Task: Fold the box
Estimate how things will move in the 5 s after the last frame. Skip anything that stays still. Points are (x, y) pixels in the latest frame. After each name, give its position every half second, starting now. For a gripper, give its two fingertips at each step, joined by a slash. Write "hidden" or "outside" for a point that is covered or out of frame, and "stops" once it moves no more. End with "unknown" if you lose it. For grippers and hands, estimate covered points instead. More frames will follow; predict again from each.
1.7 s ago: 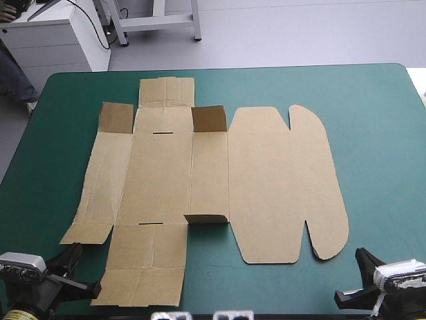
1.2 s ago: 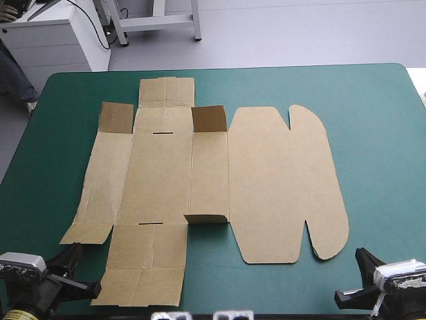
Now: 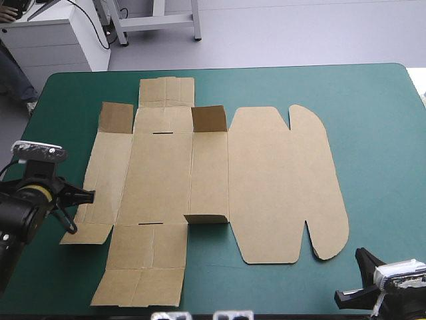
brown cardboard box: (205, 187) (205, 187) (205, 187) (205, 187) (205, 187) (207, 187) (209, 187) (210, 187) (206, 187) (211, 195) (219, 206)
left gripper: (61, 181)/(94, 197) (70, 182)/(85, 192) (80, 183)/(79, 188) (90, 184)/(85, 190) (100, 185)/(92, 192) (115, 182)/(101, 192) (122, 182)/(108, 191) (117, 185)/(114, 188) (115, 174)/(112, 177) (140, 151)/(137, 153) (169, 145)/(167, 142)

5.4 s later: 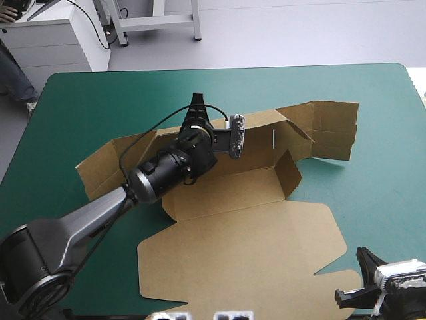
brown cardboard box: (228, 213) (230, 214) (233, 221) (232, 221) (229, 220) (228, 219) (222, 220) (219, 221) (220, 220) stops
left gripper: (195, 141)/(194, 138) (205, 138)/(205, 135) (201, 140)/(201, 137) (200, 141)/(200, 137) (196, 140)/(196, 137) (198, 139)/(198, 136) (197, 137)/(197, 134) stops
right gripper: (337, 298)/(359, 248) (339, 297)/(363, 248) (341, 292)/(365, 244) (351, 201)/(376, 166) (333, 134)/(360, 124) (303, 130)/(331, 131) (300, 147)/(327, 144) (301, 167)/(325, 156) (303, 180)/(324, 159) (308, 153)/(332, 134) (302, 129)/(328, 117)

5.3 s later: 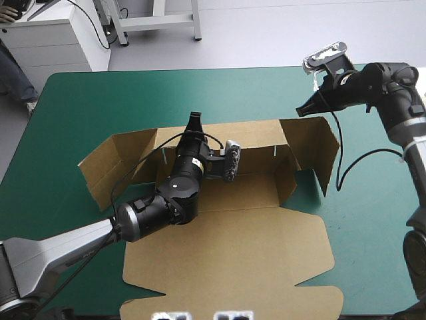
brown cardboard box: (222, 217) (220, 219) (217, 221) (217, 221) (217, 221) (218, 221) (222, 220) (223, 220) (227, 222) (231, 223) (230, 223)
left gripper: (196, 136)/(196, 133) (196, 136)/(196, 133) (196, 136)/(196, 133) (196, 136)/(196, 133) (196, 136)/(196, 133) (196, 136)/(196, 133) (196, 137)/(196, 133) (198, 141)/(199, 134) (204, 158)/(208, 136) (208, 173)/(216, 138) (175, 168)/(184, 127)
right gripper: (298, 113)/(325, 106) (292, 143)/(316, 134) (287, 173)/(307, 161) (283, 191)/(301, 177) (276, 189)/(293, 177) (266, 188)/(284, 175) (266, 181)/(280, 167) (269, 174)/(278, 169) (271, 172)/(279, 168) (273, 170)/(279, 168) (273, 168)/(279, 165)

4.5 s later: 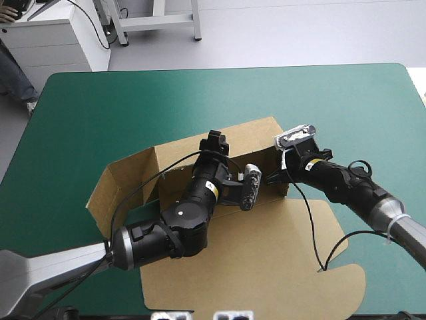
brown cardboard box: (232, 223) (229, 224) (261, 209) (252, 202) (249, 190) (254, 206) stops
left gripper: (210, 173)/(218, 139) (180, 172)/(187, 127) (86, 94)/(130, 136) (102, 110)/(113, 144) (95, 187)/(113, 237) (94, 205)/(113, 260) (94, 206)/(113, 261) stops
right gripper: (273, 170)/(280, 168) (272, 169)/(278, 167) (294, 132)/(300, 130) (286, 126)/(292, 124) (279, 122)/(286, 121) (287, 148)/(300, 143) (287, 135)/(308, 128) (293, 107)/(319, 103) (286, 112)/(311, 110) (288, 135)/(308, 128) (292, 148)/(301, 144)

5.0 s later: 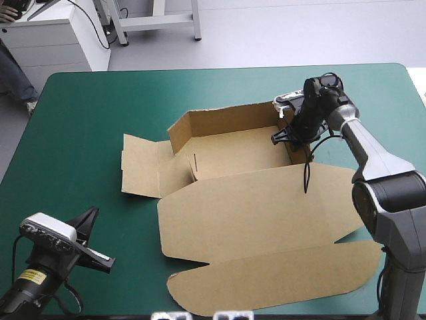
brown cardboard box: (255, 206) (262, 207) (268, 169) (274, 142) (272, 141) (270, 140) (271, 144) (277, 153) (283, 163) (285, 167) (285, 168)
left gripper: (97, 208)/(114, 264) (95, 208)/(113, 264) (93, 208)/(112, 263) (85, 188)/(108, 231) (105, 169)/(119, 197) (125, 150)/(131, 162) (143, 135)/(144, 138) (160, 127)/(161, 129) (178, 118)/(178, 121) (183, 107)/(183, 110) (197, 109)/(189, 119)
right gripper: (292, 149)/(301, 144) (297, 141)/(303, 138) (316, 107)/(323, 105) (338, 88)/(346, 85) (341, 87)/(349, 85) (344, 87)/(353, 84) (342, 88)/(351, 86) (333, 92)/(340, 90) (323, 96)/(330, 94) (319, 97)/(326, 95) (318, 97)/(324, 95)

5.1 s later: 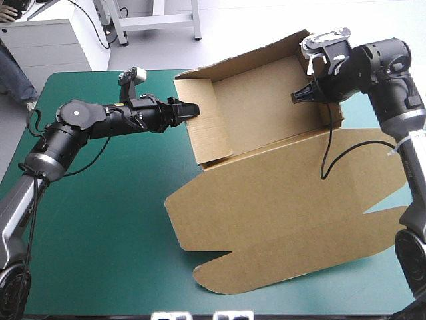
brown cardboard box: (285, 168) (259, 181) (252, 191) (245, 201) (247, 204) (252, 204) stops
left gripper: (199, 109)/(190, 120) (191, 115)/(173, 125) (192, 126)/(174, 132) (193, 137)/(174, 139) (193, 143)/(173, 143) (192, 147)/(171, 147) (193, 147)/(171, 147) (186, 123)/(160, 122) (145, 124)/(130, 105) (120, 198)/(104, 167) (94, 271)/(78, 229)
right gripper: (317, 97)/(324, 95) (289, 107)/(295, 105) (284, 122)/(291, 120) (280, 137)/(286, 135) (276, 137)/(288, 134) (273, 134)/(290, 129) (274, 123)/(295, 117) (280, 101)/(304, 98) (303, 84)/(338, 69) (290, 105)/(319, 94) (278, 126)/(300, 118)

